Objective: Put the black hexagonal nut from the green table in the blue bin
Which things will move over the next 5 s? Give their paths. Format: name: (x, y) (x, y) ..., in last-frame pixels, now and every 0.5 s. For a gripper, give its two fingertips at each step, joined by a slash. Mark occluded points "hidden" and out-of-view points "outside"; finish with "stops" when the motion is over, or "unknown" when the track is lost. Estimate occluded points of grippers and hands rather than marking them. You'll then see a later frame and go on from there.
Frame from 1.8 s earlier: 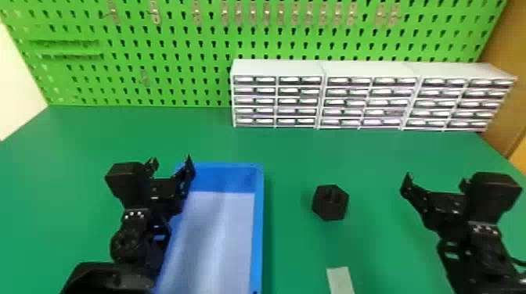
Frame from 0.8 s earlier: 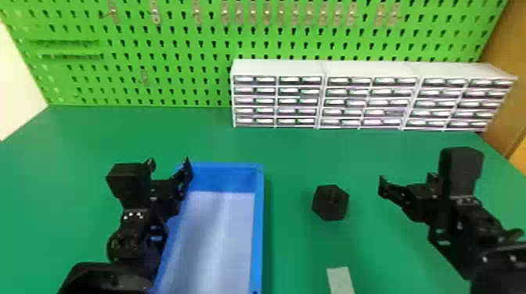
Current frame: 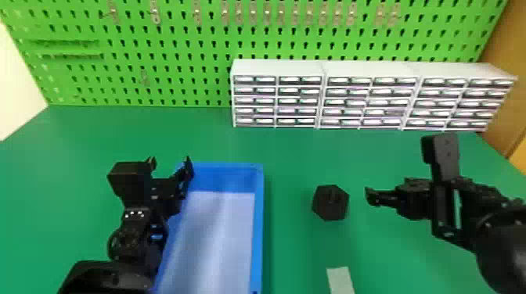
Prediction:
robot's right gripper: (367, 191)/(403, 182) (360, 196)/(392, 186) (356, 198)/(388, 188) (351, 196)/(383, 186) (346, 195)/(377, 184) (340, 198)/(370, 187) (342, 193)/(370, 181) (339, 188)/(366, 176) (332, 189)/(358, 176) (330, 191)/(355, 175) (339, 197)/(364, 181)

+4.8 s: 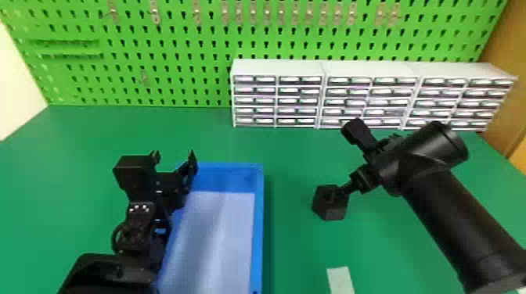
black hexagonal nut: (330, 202) (330, 202) (330, 202) (330, 202) (331, 206) (335, 207) (341, 202) (346, 201) (353, 197) (358, 184) (359, 156)
robot's right gripper: (337, 194)/(362, 178) (339, 194)/(363, 178) (339, 192)/(363, 175) (333, 192)/(358, 174) (331, 202)/(354, 184) (334, 207)/(352, 194) (342, 206)/(349, 202) (345, 205)/(352, 202) (354, 195)/(360, 194) (357, 184)/(363, 183) (358, 149)/(364, 149)

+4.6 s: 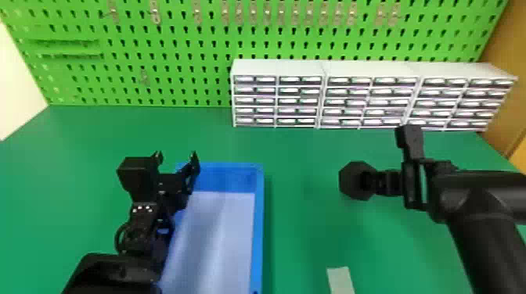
black hexagonal nut: (358, 181) (359, 150) (349, 130) (314, 131) (270, 138) (236, 159) (214, 191) (204, 209) (211, 197) (215, 214) (215, 214)
robot's left gripper: (166, 153)/(195, 154) (167, 154)/(196, 154) (164, 154)/(193, 154) (151, 151)/(181, 150) (146, 150)/(176, 148) (143, 148)/(174, 146) (138, 145)/(169, 144) stops
robot's right gripper: (357, 178)/(363, 178) (359, 142)/(366, 142) (348, 124)/(355, 123) (314, 124)/(320, 123) (265, 133)/(271, 131) (230, 151)/(236, 148) (211, 186)/(217, 182) (201, 203)/(209, 199) (199, 212)/(224, 194) (206, 206)/(232, 189) (260, 154)/(287, 144)

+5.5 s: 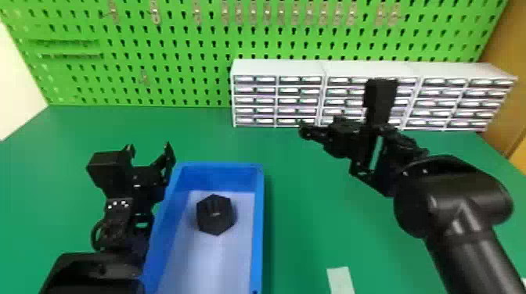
robot's left gripper: (138, 146)/(169, 145) (139, 147)/(170, 145) (140, 147)/(171, 146) (143, 148)/(173, 146) (145, 152)/(175, 150) (155, 155)/(185, 153) (155, 155)/(185, 154) (158, 158)/(188, 157) (161, 160)/(191, 159) stops
robot's right gripper: (301, 123)/(332, 119) (344, 110)/(379, 112) (379, 109)/(419, 115) (370, 135)/(412, 137) (365, 158)/(406, 160) (370, 157)/(411, 160) (373, 155)/(414, 158) (373, 159)/(415, 162) (373, 162)/(415, 164) stops

